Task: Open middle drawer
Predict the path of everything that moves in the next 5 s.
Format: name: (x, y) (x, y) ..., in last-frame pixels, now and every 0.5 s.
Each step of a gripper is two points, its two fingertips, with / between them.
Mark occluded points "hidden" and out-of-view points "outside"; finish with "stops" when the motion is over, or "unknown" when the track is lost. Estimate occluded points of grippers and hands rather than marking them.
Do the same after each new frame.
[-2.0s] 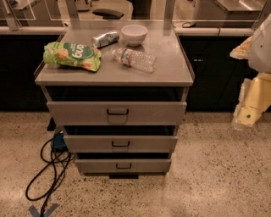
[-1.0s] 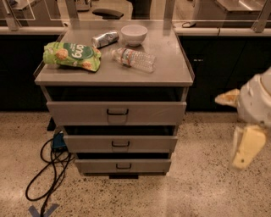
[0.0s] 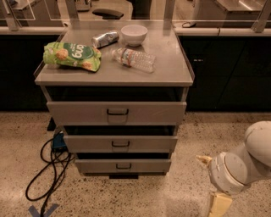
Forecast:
robot gripper: (196, 157)/(211, 215) (189, 143)/(195, 206) (179, 118)/(174, 175) (175, 121)/(171, 176) (166, 129)/(164, 180) (160, 134)/(158, 182) (156, 133)/(155, 179) (153, 131)/(151, 173) (150, 130)/(148, 171) (152, 131)/(149, 170) (152, 130)/(149, 167)

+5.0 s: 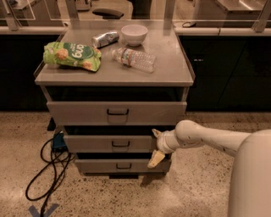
gray drawer with black handle: (120, 140) (120, 140) (120, 140) (120, 140) (120, 140) (120, 141) (120, 144) (120, 146) stops
robot gripper: (152, 130)/(149, 167) (156, 127)/(149, 162) (154, 128)/(148, 163) (153, 129)/(146, 164) (152, 131)/(146, 159) (151, 134)/(146, 153) (149, 139)/(147, 150) (150, 142)/(147, 153) stops

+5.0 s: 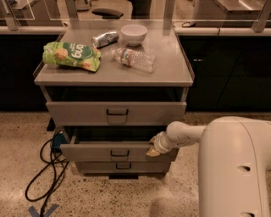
gray drawer with black handle: (119, 146) (120, 146) (120, 146) (120, 145) (120, 145) (120, 146) (120, 147) (120, 149) (120, 151) (120, 152) (119, 153)
robot gripper: (150, 142)/(147, 154) (149, 141)/(147, 153) (149, 141)/(146, 153) (149, 141)/(146, 153) (149, 141)/(146, 154) (149, 142)/(147, 155) (149, 144)/(147, 157) (149, 147)/(147, 160) (150, 150)/(148, 163) (151, 153)/(148, 166) (151, 156)/(149, 170)

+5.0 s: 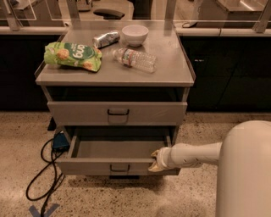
gray drawer with black handle: (119, 153) (119, 155) (119, 156) (119, 157) (119, 158) (118, 159) (118, 161) stops
robot gripper: (151, 156)/(149, 170) (151, 158)/(149, 172) (152, 160)/(149, 175) (152, 162)/(149, 177) (152, 164)/(149, 178) (152, 166)/(150, 181) (152, 169)/(150, 184) (153, 171)/(151, 186) stops

